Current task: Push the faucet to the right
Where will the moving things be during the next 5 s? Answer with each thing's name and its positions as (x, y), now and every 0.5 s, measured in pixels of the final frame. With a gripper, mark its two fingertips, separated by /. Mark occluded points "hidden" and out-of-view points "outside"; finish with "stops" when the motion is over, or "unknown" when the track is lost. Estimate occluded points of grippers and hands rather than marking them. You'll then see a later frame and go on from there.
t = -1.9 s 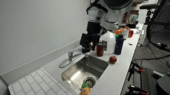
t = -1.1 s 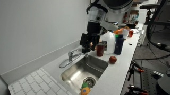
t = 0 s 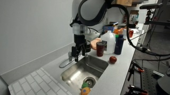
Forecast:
chrome faucet spout: (79, 55) (79, 55) (79, 54) (80, 53) (80, 52) stops
gripper: (83, 56)/(77, 61) (79, 58)/(74, 64) (80, 56)/(75, 62) (84, 53)/(79, 59) (85, 50)/(81, 56) (87, 49)/(82, 55) (91, 43)/(88, 50) (90, 40)/(88, 47) (89, 40)/(87, 47) (89, 40)/(87, 47) (89, 43)/(87, 50)

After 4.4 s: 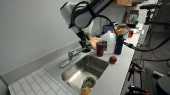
chrome faucet spout: (80, 51) (80, 51) (80, 51) (80, 51) (79, 51) (78, 50) (78, 50) stops

